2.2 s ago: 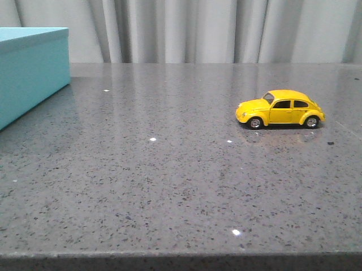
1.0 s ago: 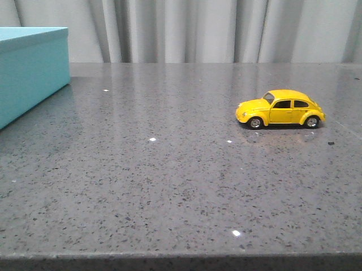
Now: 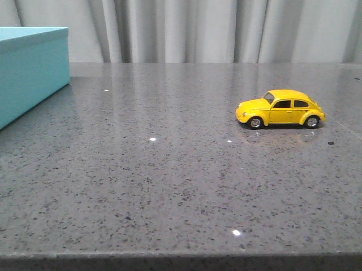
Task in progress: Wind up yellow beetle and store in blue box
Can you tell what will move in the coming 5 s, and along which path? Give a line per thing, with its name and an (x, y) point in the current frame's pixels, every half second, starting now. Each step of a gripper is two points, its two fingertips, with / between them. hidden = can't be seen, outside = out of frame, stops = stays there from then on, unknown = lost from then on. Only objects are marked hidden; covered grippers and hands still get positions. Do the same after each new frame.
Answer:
yellow toy beetle car: (281, 110) (281, 110) (281, 110) (281, 110) (281, 110) (279, 110) (298, 109) (338, 109) (312, 108) (242, 107) (183, 108)
robot's right gripper: outside outside outside (299, 24)/(346, 32) (259, 77)/(303, 84) (257, 92)/(301, 98) (262, 97)/(307, 103) (358, 91)/outside outside outside outside

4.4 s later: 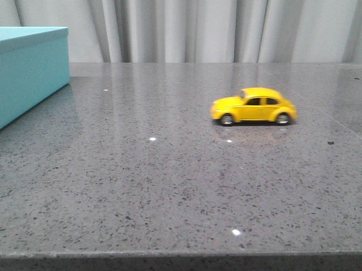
yellow toy beetle car: (254, 107) (195, 108) (136, 108) (136, 108) (137, 108) (135, 77) (131, 14) hidden hidden hidden hidden
robot's left gripper: outside outside outside (124, 21)/(132, 36) (139, 75)/(147, 90) (142, 79)/(147, 88) outside outside outside outside outside

